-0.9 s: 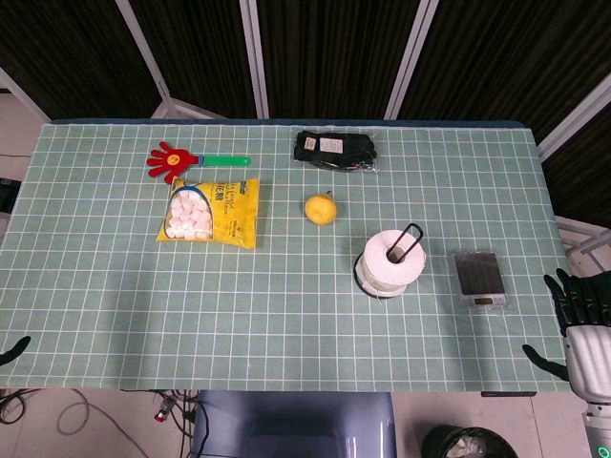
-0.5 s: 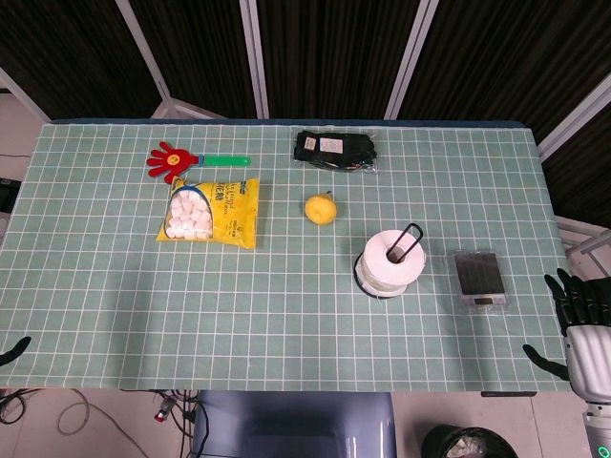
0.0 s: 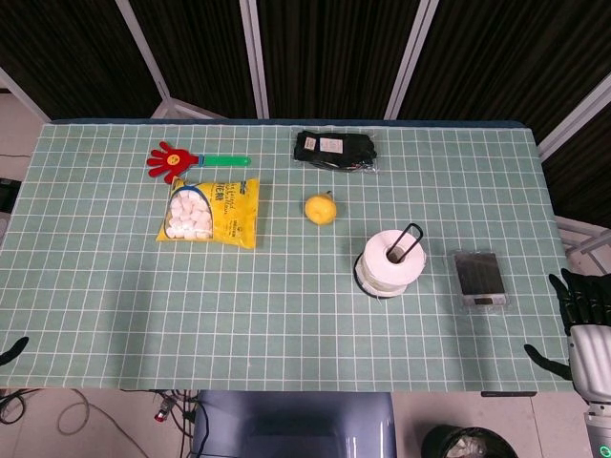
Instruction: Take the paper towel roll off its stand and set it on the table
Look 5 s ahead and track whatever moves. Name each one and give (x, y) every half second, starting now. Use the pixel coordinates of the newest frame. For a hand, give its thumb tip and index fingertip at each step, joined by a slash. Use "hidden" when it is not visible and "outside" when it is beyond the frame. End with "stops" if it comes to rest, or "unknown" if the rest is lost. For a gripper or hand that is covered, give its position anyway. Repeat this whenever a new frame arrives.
white paper towel roll: (391, 263) (391, 263) (391, 263) (391, 263) (390, 263) (385, 261) (385, 257) (385, 250) (393, 236) (406, 213) (442, 174)
black wire roll stand: (387, 262) (387, 262) (387, 262) (387, 262) (386, 262) (382, 261) (381, 257) (379, 253) (378, 252) (378, 250) (380, 246)
right robot hand: (526, 346)/(551, 276) (509, 344)/(541, 275) (451, 325)/(484, 263) (403, 311)/(436, 254) (386, 298)/(423, 247) (373, 289)/(413, 242) (373, 281)/(412, 244) (375, 273)/(414, 237) (383, 263)/(423, 222) (396, 244)/(441, 197) (427, 212)/(483, 159)

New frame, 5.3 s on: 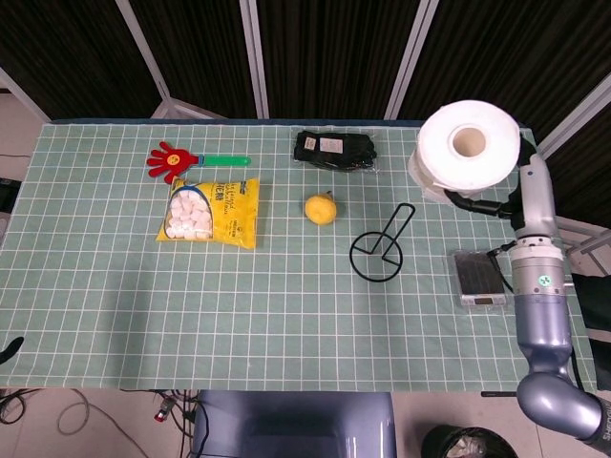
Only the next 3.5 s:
white paper towel roll: (464, 151) (524, 169) (496, 258) (429, 306) (379, 309) (365, 308) (360, 314) (360, 314)
right robot hand: (446, 192)/(509, 136) (503, 209)/(571, 157) (485, 293)/(533, 244) (425, 340)/(462, 285) (377, 339)/(407, 287) (368, 335)/(392, 282) (376, 341)/(390, 276) (484, 330)/(511, 250)

